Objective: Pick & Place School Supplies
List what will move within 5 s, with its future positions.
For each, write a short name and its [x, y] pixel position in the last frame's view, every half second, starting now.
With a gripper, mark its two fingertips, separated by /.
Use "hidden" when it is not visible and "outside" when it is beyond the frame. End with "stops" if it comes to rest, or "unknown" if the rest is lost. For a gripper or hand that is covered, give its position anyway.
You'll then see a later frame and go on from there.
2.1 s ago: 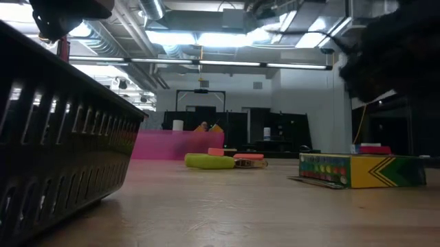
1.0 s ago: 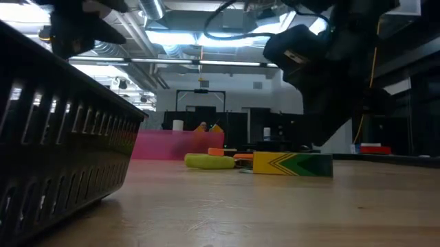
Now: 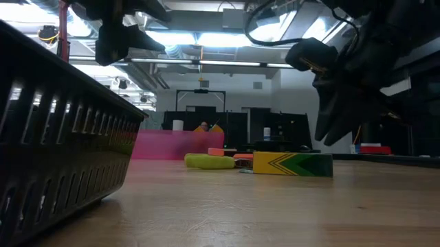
yellow and green crayon box: [292, 164] [292, 164] [292, 164] [292, 164] [292, 164] [326, 142] [336, 137] stops
robot's left gripper: [164, 48]/[170, 23] [164, 49]/[170, 23] [165, 46]/[171, 20] [166, 45]/[171, 18] [166, 44]/[172, 17] [165, 43]/[170, 16] [176, 46]/[180, 15] [211, 59]/[218, 38] [266, 79]/[280, 64] [309, 91]/[329, 75] [313, 100]/[329, 85]
robot's right gripper: [317, 139]/[325, 144] [315, 140]/[323, 145] [327, 150]/[335, 155] [324, 148]/[332, 153] [325, 155]/[333, 159] [356, 167]/[365, 170] [364, 163]/[374, 167] [377, 140]/[387, 147] [417, 123]/[427, 132] [430, 115]/[439, 124] [425, 110]/[434, 120]

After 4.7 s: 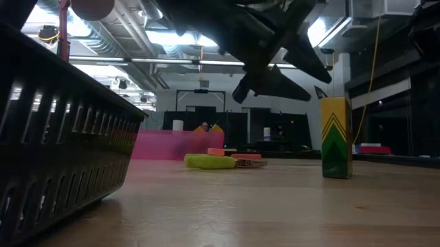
yellow and green crayon box: [337, 137] [336, 137] [333, 129] [294, 93] [220, 88] [190, 108] [185, 118] hidden hidden hidden hidden
robot's left gripper: [309, 97]/[328, 81] [312, 110]/[327, 97] [318, 102]/[318, 101] [278, 69]/[278, 69] [208, 63]/[209, 63] [187, 89]/[187, 89] [184, 98]/[184, 98] [194, 113]/[195, 112] [205, 104]/[213, 100] [202, 94]/[209, 89] [174, 104]/[178, 101]
robot's right gripper: [429, 112]/[438, 122] [423, 107]/[432, 118] [420, 105]/[429, 115] [393, 94]/[401, 105] [362, 93]/[369, 102] [355, 93]/[362, 102] [355, 92]/[362, 101] [356, 93]/[363, 102] [356, 93]/[363, 102] [326, 76]/[332, 85] [272, 47]/[276, 57]

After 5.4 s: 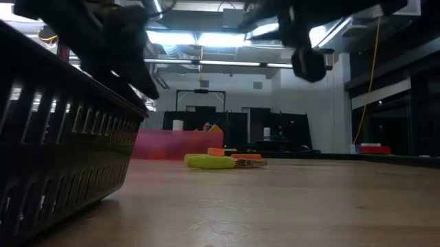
metal plier stapler with green handles: [223, 162] [223, 162] [223, 162] [223, 162] [223, 162] [223, 161] [221, 161] [215, 161] [213, 162] [205, 158] [192, 150]
orange eraser: [216, 152] [216, 152] [216, 152] [216, 152] [216, 152] [217, 152] [218, 151] [212, 151] [212, 152] [206, 148] [194, 138]
robot's left gripper: [147, 109]/[158, 97] [144, 82]/[155, 65] [148, 66]/[155, 49] [148, 64]/[155, 47] [146, 63]/[154, 46] [145, 62]/[152, 44] stops
robot's right gripper: [235, 36]/[238, 46] [260, 111]/[266, 116] [269, 140]/[270, 142] [261, 159]/[262, 159] [252, 152]/[256, 152] [254, 156]/[257, 157] [250, 160]/[255, 163] [242, 145]/[248, 150] [234, 134]/[241, 138] [239, 158]/[246, 161] [240, 172]/[249, 171]

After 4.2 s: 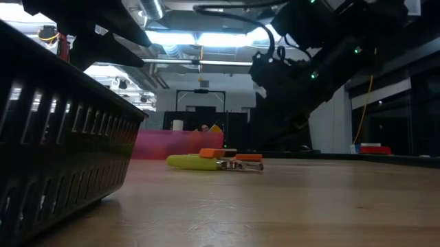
metal plier stapler with green handles: [212, 163] [200, 155] [187, 147] [175, 139] [158, 89] [154, 72] [126, 28] [98, 14] [77, 8] [86, 29] [81, 46]
orange eraser: [212, 153] [201, 144] [190, 135] [179, 126] [168, 104] [185, 156] stops
robot's left gripper: [144, 64]/[150, 45] [143, 64]/[149, 45] [144, 63]/[150, 44] [144, 63]/[150, 44] [147, 58]/[153, 37] [146, 57]/[152, 38] [146, 63]/[154, 46] [135, 67]/[142, 53] [128, 44]/[133, 28] stops
robot's right gripper: [237, 146]/[244, 149] [239, 167]/[247, 168] [243, 175]/[250, 174] [209, 135]/[213, 139] [184, 85]/[188, 94] [194, 81]/[197, 92] outside/[200, 8] outside outside/[162, 12] [176, 26]/[178, 42] [165, 27]/[166, 41]

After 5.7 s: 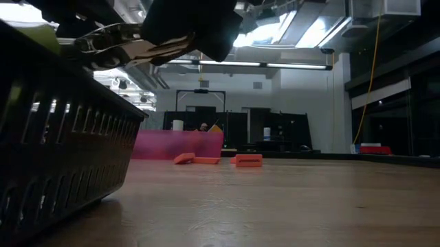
metal plier stapler with green handles: [77, 56] [78, 58] [77, 71] [70, 83] [45, 67] [34, 72] [58, 88] [70, 95] stops
robot's left gripper: [125, 47]/[130, 32] [125, 47]/[130, 32] [124, 47]/[129, 32] [124, 47]/[129, 32] [124, 48]/[129, 32] [123, 49]/[128, 33] [123, 49]/[127, 34] [121, 53]/[125, 38] [84, 70]/[82, 55] outside outside
robot's right gripper: [149, 47]/[151, 60] [152, 48]/[152, 63] [137, 31]/[140, 54] [133, 30]/[138, 54] [103, 4]/[111, 32] [77, 22]/[89, 50] [88, 27]/[103, 64] [110, 33]/[128, 72] [221, 72]/[225, 79] [267, 79]/[266, 75] [294, 13]/[299, 27]

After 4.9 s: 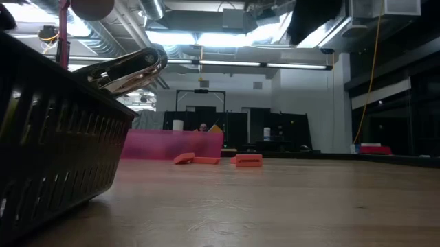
robot's right gripper: [289, 36]/[292, 43] outside/[324, 3] outside outside outside outside outside outside outside outside outside

